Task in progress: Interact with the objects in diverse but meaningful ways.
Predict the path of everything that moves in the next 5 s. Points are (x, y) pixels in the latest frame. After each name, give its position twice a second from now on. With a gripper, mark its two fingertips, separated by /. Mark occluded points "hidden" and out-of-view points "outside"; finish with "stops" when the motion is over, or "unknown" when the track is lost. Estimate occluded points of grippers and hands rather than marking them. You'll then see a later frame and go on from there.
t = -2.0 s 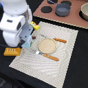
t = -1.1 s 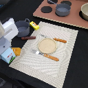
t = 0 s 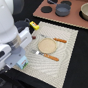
light blue milk carton: (21, 62) (26, 63) (28, 64) stops
gripper: (16, 60)/(20, 56) (21, 61)/(25, 57) (24, 62)/(28, 58) (25, 57)/(29, 52) (32, 46)/(35, 41) (35, 42)/(37, 37) (33, 40)/(35, 36) (26, 42)/(28, 38) (19, 45)/(21, 41) (15, 47)/(17, 43) (14, 49)/(15, 45)

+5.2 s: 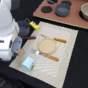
toy bread loaf: (12, 52) (12, 52) (12, 52) (12, 52) (12, 52) (11, 52) (12, 51) (17, 45) (26, 40) (35, 36) (43, 33)
gripper: (14, 49)/(15, 45) (15, 51)/(16, 47) (16, 52)/(16, 48) (16, 52)/(16, 49) (16, 53)/(16, 50) (16, 54)/(16, 50) (16, 53)/(16, 49) (23, 44)/(23, 40) (34, 39)/(33, 35) (43, 35)/(41, 32) (50, 32)/(49, 29)

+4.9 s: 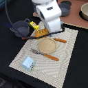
toy bread loaf: (42, 33) (47, 30) (52, 27) (51, 29) (50, 31) stops
gripper: (49, 33)/(47, 29) (55, 29)/(53, 27) (58, 27)/(56, 24) (56, 28)/(55, 25) (54, 30)/(53, 28) (55, 29)/(53, 27) (56, 24)/(54, 22) (53, 23)/(51, 20) (46, 27)/(45, 24) (44, 23)/(43, 20) (38, 20)/(37, 17)

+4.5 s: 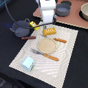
gripper: (44, 23)/(43, 20) (38, 20)/(37, 17) (30, 18)/(30, 16) (24, 18)/(25, 15) (24, 15)/(24, 12) (25, 15)/(25, 13) (23, 18)/(23, 16) (20, 19)/(21, 17) (21, 19)/(21, 17) stops

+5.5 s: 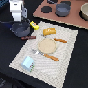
gray two-handled pot: (21, 29) (21, 28) (21, 28) (22, 25) (24, 18) (28, 13) (34, 9) (41, 4) (44, 2) (45, 2) (46, 3)
gripper: (21, 21)/(21, 18) (21, 21)/(21, 19) (21, 21)/(21, 19) (22, 20)/(22, 17) (23, 9)/(23, 7) (27, 6)/(27, 4) (35, 3)/(34, 1) outside outside outside outside

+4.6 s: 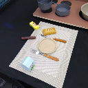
gray two-handled pot: (45, 2) (46, 3) (46, 4) (47, 5) (48, 6) stops
gripper: outside outside outside outside (46, 0)/outside (46, 0)/outside outside outside outside (42, 2)/(40, 0) (39, 5)/(39, 4)

